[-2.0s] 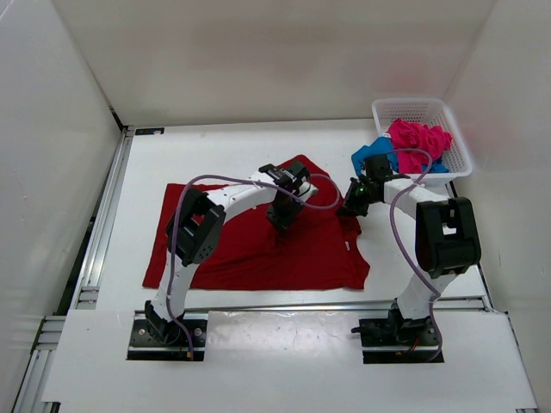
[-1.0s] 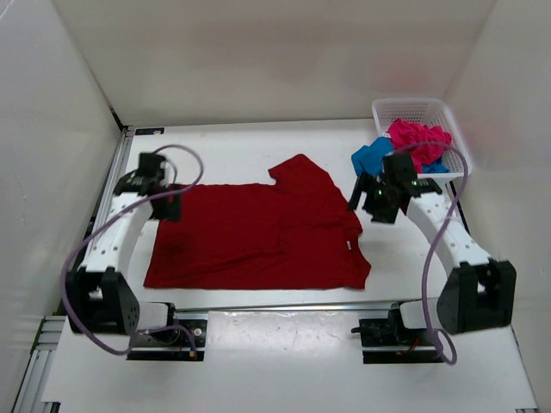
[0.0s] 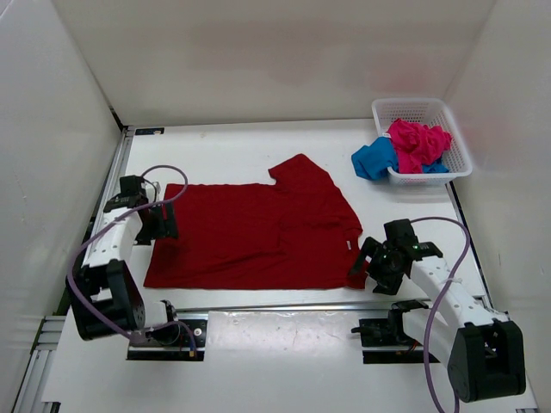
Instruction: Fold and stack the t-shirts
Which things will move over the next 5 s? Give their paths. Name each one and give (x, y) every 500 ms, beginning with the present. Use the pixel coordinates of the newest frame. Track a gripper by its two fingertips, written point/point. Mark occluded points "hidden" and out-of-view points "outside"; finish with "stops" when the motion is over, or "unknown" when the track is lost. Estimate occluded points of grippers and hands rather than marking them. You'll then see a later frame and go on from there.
dark red t-shirt: (261, 234) (261, 234) (261, 234) (261, 234) (261, 234) (261, 234) (261, 234) (260, 236) (260, 243) (261, 251) (261, 251)
robot's left gripper: (152, 242)/(176, 237) (158, 248)/(174, 245) (168, 250)/(168, 250) (158, 247)/(158, 247) (150, 239)/(161, 236) (124, 246)/(151, 236) (144, 285)/(170, 276) (163, 276)/(163, 276) (152, 287)/(153, 287) (130, 298)/(157, 289) (126, 208)/(151, 200)
robot's right gripper: (349, 273)/(373, 289) (349, 273)/(372, 289) (350, 273)/(371, 288) (360, 281)/(360, 281) (358, 280)/(361, 282) (351, 271)/(369, 284) (350, 272)/(367, 284) (354, 283)/(354, 283) (360, 291)/(360, 291) (358, 280)/(374, 293) (320, 152)/(340, 158)

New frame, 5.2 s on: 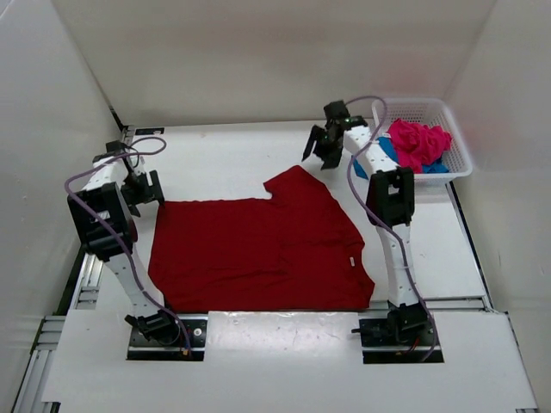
dark red t-shirt: (261, 251) (261, 251) (261, 252) (261, 253) (261, 261) (260, 269) stops
robot's left gripper: (140, 215)/(163, 207) (155, 207)/(178, 202) (156, 207)/(175, 204) (168, 208)/(168, 208) (171, 213)/(171, 213) (166, 250)/(166, 250) (164, 253)/(168, 253) (154, 254)/(175, 255) (165, 255)/(184, 259) (160, 256)/(179, 260) (166, 253)/(166, 253)
robot's right gripper: (304, 160)/(321, 168) (284, 162)/(301, 170) (297, 171)/(297, 171) (300, 185)/(300, 185) (330, 220)/(330, 220) (337, 251)/(337, 251) (337, 264)/(337, 264) stops

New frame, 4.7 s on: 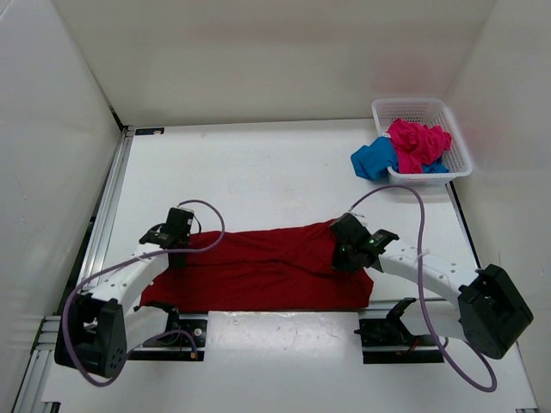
robot's left gripper: (163, 259)/(173, 260) (167, 241)/(167, 241) (164, 219)/(164, 219) (157, 257)/(157, 257) (138, 260)/(161, 266) (138, 234)/(163, 235) (143, 235)/(167, 236) (137, 235)/(161, 234) (220, 209)/(240, 219) (292, 245)/(303, 256) (300, 237)/(311, 248)
robot's right gripper: (333, 267)/(333, 267) (331, 249)/(331, 249) (330, 211)/(330, 211) (333, 248)/(333, 248) (333, 254)/(333, 254) (333, 256)/(333, 256) (334, 258)/(334, 258) (335, 260)/(335, 260) (335, 261)/(335, 261) (329, 265)/(329, 265) (326, 265)/(326, 265)

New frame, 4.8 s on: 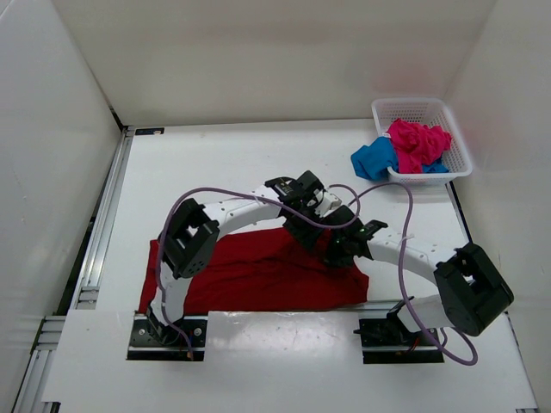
robot's left gripper: (301, 240)/(311, 251) (301, 238)/(309, 246) (302, 243)/(307, 248) (299, 244)/(305, 250) (301, 247)/(301, 247) (295, 242)/(304, 251) (297, 251)/(299, 253) (297, 256)/(297, 256) (292, 257)/(292, 257) (281, 275)/(281, 275) (272, 283)/(275, 287)
robot's right gripper: (326, 265)/(326, 265) (326, 265)/(326, 265) (326, 265)/(326, 265) (327, 265)/(327, 265) (328, 265)/(328, 265) (330, 266)/(330, 266) (330, 266)/(330, 266) (332, 267)/(332, 267) (336, 265)/(336, 265) (332, 276)/(332, 276) (331, 286)/(341, 286)

